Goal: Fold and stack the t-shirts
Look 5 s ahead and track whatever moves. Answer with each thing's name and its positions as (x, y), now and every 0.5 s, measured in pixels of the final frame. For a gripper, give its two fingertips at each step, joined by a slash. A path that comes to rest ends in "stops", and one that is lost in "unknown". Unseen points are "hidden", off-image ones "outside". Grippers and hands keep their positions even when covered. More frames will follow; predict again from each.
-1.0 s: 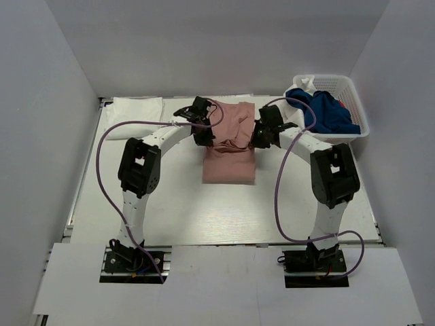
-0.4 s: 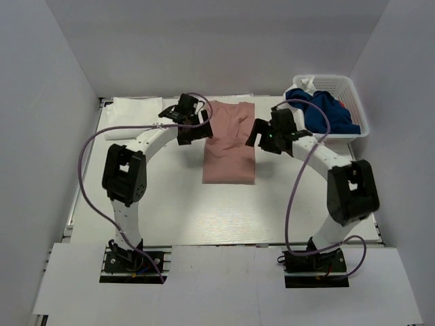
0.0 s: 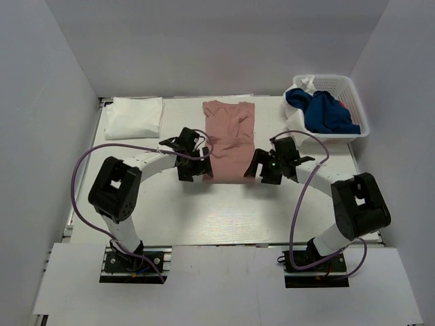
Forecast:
pink t-shirt: (230, 143) (230, 144) (229, 147) (227, 150) (225, 152) (226, 147) stops
robot's left gripper: (194, 180)/(212, 175) (209, 181)/(209, 181) (208, 189)/(208, 189) (205, 162)/(205, 162) (200, 132)/(200, 132) (203, 123)/(203, 123) (190, 121)/(208, 117) (213, 141)/(227, 140) (216, 160)/(228, 159) (213, 135)/(227, 136) (209, 132)/(223, 131)
robot's right gripper: (245, 175)/(261, 180) (248, 182)/(248, 182) (255, 187)/(255, 187) (256, 167)/(256, 167) (251, 139)/(251, 139) (249, 130)/(249, 130) (242, 121)/(256, 128) (233, 121)/(246, 127) (230, 121)/(241, 129) (230, 121)/(243, 125) (230, 159)/(240, 165)

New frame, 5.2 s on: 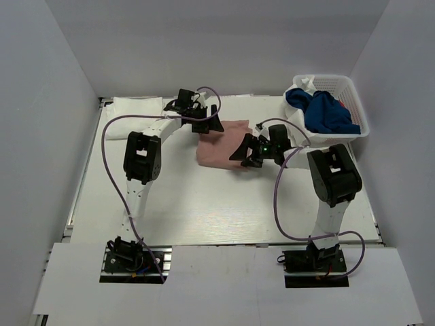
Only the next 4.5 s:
pink t-shirt: (224, 145) (221, 143) (221, 143) (216, 141) (192, 135) (160, 120) (152, 109) (145, 111) (140, 113) (138, 114)
robot's left gripper: (208, 132)/(222, 130) (191, 122)/(209, 121) (192, 141)/(208, 139) (205, 141)/(205, 141) (175, 118)/(176, 118) (149, 99)/(149, 99) (140, 88)/(141, 88) (126, 98)/(127, 99) (105, 99)/(125, 102) (110, 98)/(132, 96)
robot's right gripper: (230, 158)/(241, 163) (238, 145)/(252, 146) (242, 150)/(258, 151) (248, 149)/(266, 150) (254, 149)/(273, 149) (254, 154)/(273, 155) (253, 152)/(272, 153) (252, 148)/(271, 149) stops

